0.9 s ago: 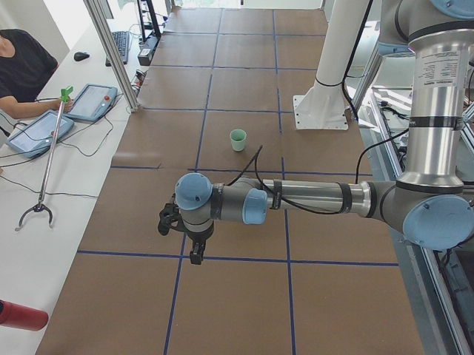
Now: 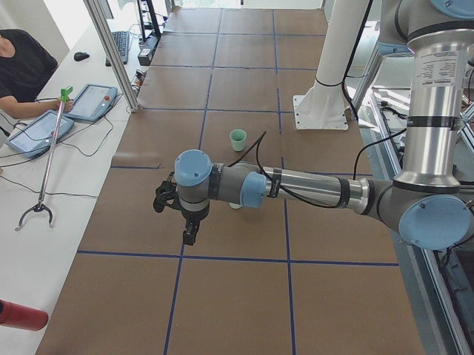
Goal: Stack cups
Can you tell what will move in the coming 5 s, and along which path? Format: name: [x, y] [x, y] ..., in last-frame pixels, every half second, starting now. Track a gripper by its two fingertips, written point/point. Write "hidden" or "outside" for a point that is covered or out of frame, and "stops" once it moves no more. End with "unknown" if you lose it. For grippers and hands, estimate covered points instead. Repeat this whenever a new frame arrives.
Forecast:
light green cup: [236, 197] [236, 197] [236, 197] [236, 197] [236, 197] [236, 197] [235, 197] [232, 179] [228, 156] [230, 136] [232, 124]
robot gripper: [188, 245]/[190, 239] [203, 233]/[205, 227] [218, 222]/[220, 216] [229, 214]/[230, 208] [232, 214]/[233, 208] [234, 214]/[235, 208] [233, 211]/[233, 207] [232, 189]/[232, 186] [230, 164]/[231, 161] [233, 146]/[234, 143] [235, 134]/[236, 131]

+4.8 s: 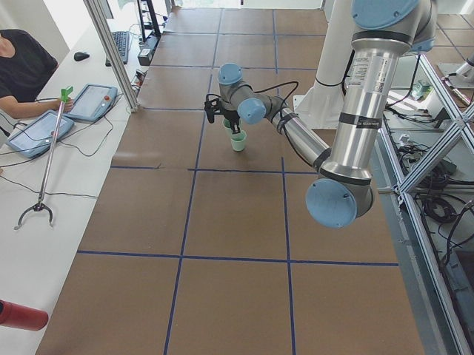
light green cup: [232, 124] [231, 124] [231, 125] [233, 129] [236, 133] [238, 137] hidden hidden hidden [238, 137] [238, 137]
robot gripper: [236, 134]/[236, 131] [234, 133]/[235, 130] [233, 133]/[234, 130] [235, 135]/[236, 131] [237, 137]/[237, 133] [232, 142]/[233, 138] [200, 166]/[201, 161] [187, 196]/[189, 191] [191, 232]/[192, 227] [194, 269]/[196, 263] [195, 273]/[197, 267]

